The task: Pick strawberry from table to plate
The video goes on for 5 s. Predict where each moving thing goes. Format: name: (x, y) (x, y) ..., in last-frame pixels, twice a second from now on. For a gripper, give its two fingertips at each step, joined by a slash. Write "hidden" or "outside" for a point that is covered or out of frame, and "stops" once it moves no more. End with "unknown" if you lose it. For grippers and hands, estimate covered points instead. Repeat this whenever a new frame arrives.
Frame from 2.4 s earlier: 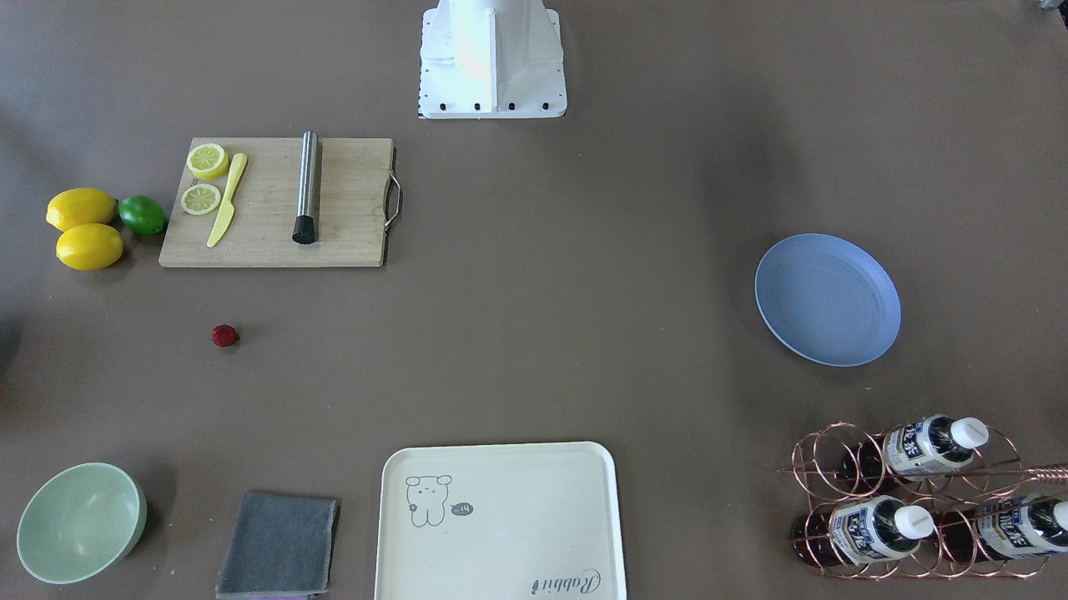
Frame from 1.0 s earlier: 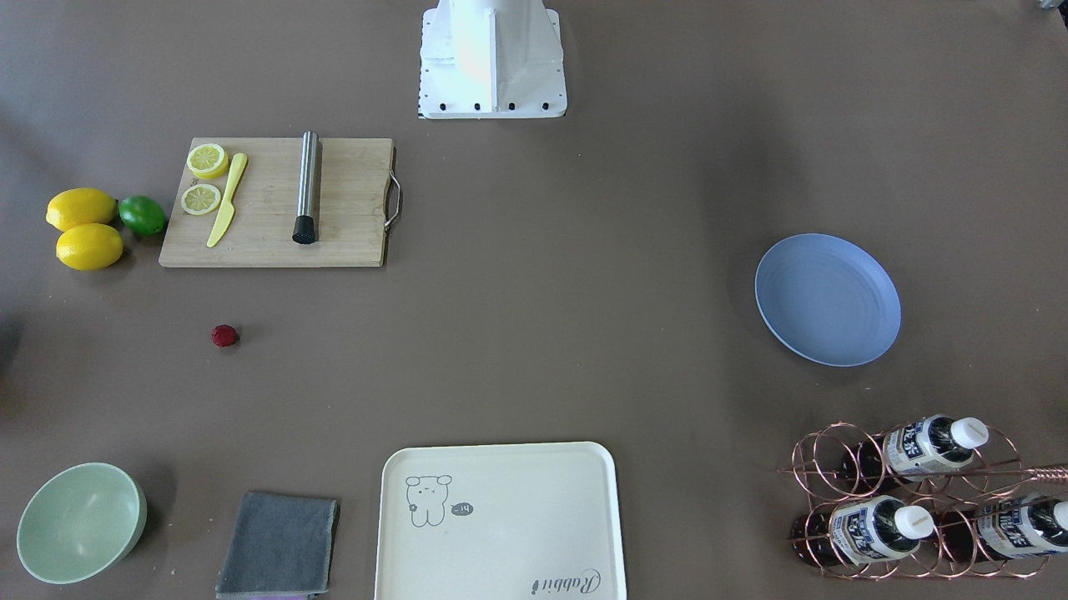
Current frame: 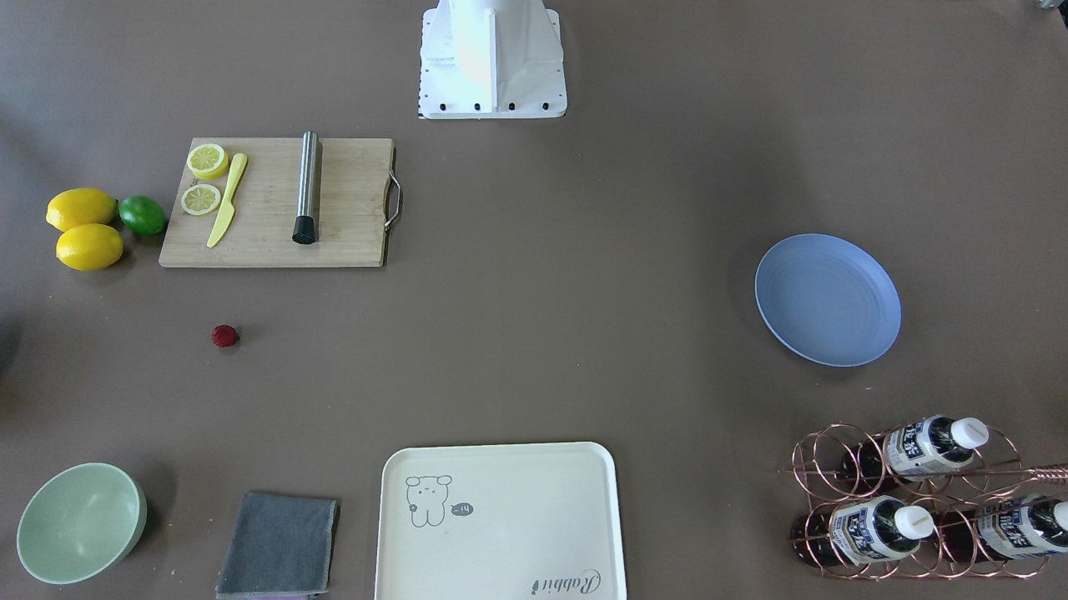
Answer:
blue plate: (828, 300) (828, 300) (828, 300) (828, 300) (828, 300) (820, 293) (808, 283) (797, 274) (730, 260) (652, 246) (580, 235)
robot's left gripper: outside outside/(1028, 244) (986, 268)/(927, 248) (942, 278)/(890, 262) (916, 290)/(866, 275) (905, 299)/(864, 287) (883, 300)/(874, 297) (863, 289)/(861, 288) (829, 288)/(828, 288) (737, 266)/(735, 265) (633, 238)/(630, 237)
robot's right gripper: outside outside outside (39, 292)/outside (55, 289)/outside (55, 288)/outside (55, 289)/outside (56, 289)/outside (72, 292)/(8, 294) (126, 302)/(62, 302) (190, 300)/(128, 301)

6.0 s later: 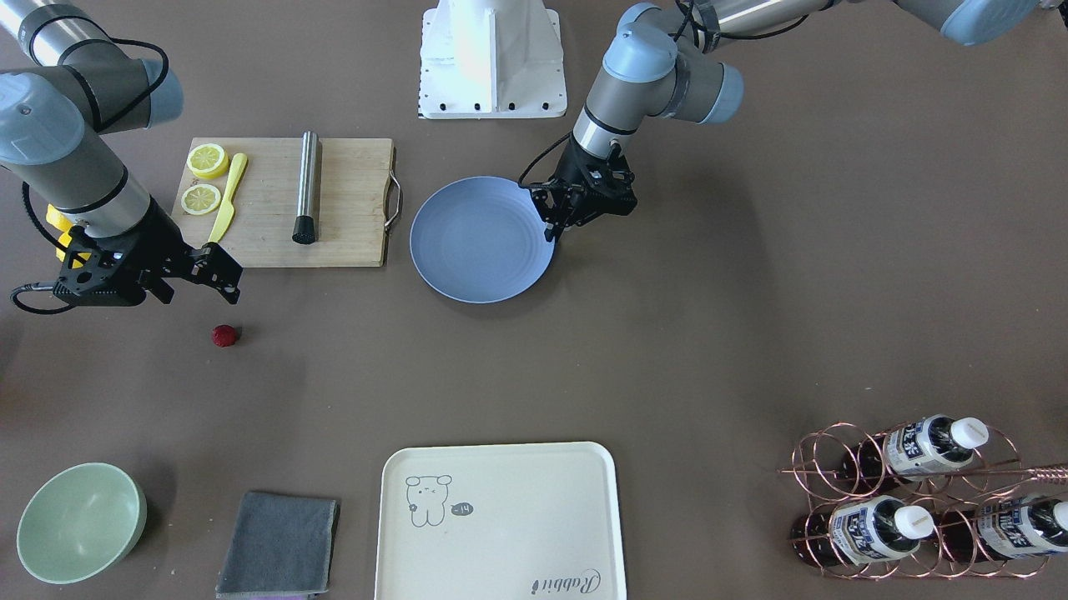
red strawberry: (225, 335) (225, 335) (225, 335) (227, 334) (237, 327) (247, 319) (281, 303) (383, 260) (429, 244) (463, 235) (480, 232)
robot's left gripper: (552, 239)/(549, 239) (564, 242)/(540, 239) (584, 243)/(533, 236) (584, 243)/(533, 235) (586, 242)/(535, 235) (605, 252)/(553, 244) (702, 285)/(644, 267) (774, 304)/(711, 285) (842, 289)/(781, 273) (898, 272)/(838, 257) (916, 274)/(855, 259)
robot's right gripper: (234, 299)/(173, 298) (241, 300)/(180, 299) (252, 313)/(192, 312) (250, 330)/(192, 327) (236, 335)/(215, 334) (235, 333)/(216, 333) (284, 300)/(266, 301) (394, 258)/(376, 258) (452, 224)/(435, 225) (478, 225)/(462, 226) (488, 236)/(472, 237)

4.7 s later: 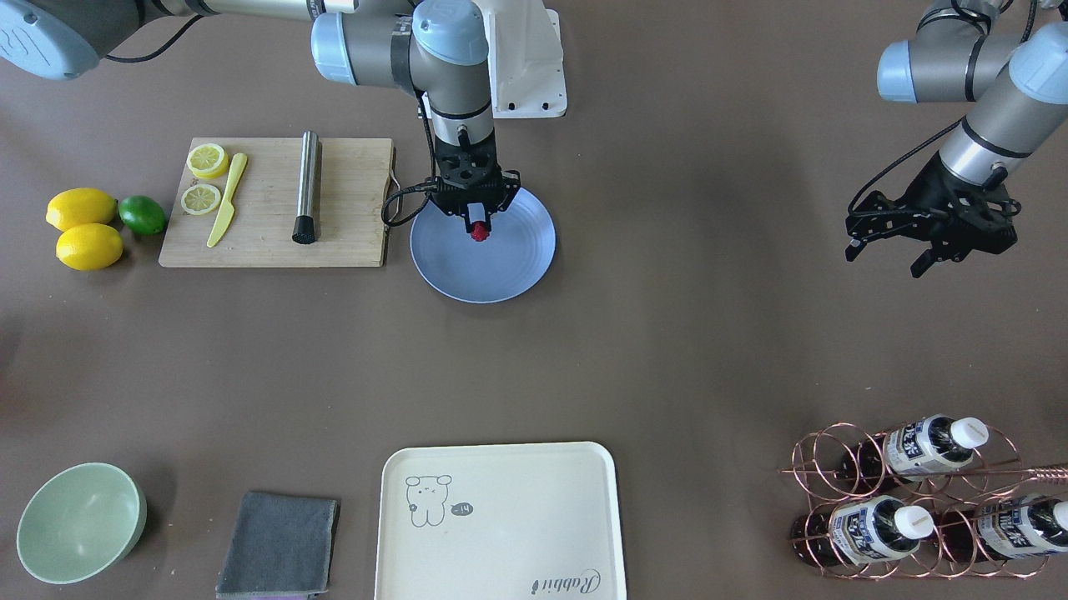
robot's left gripper: (911, 273)/(850, 258) (917, 274)/(855, 259) (917, 273)/(855, 258) (935, 271)/(873, 255) outside/(1006, 237) outside outside stops
robot's right gripper: (485, 230)/(469, 231) (491, 240)/(476, 241) (501, 237)/(464, 240) (502, 218)/(444, 223) (389, 245)/(323, 248) (151, 277)/(71, 288) outside outside outside stops

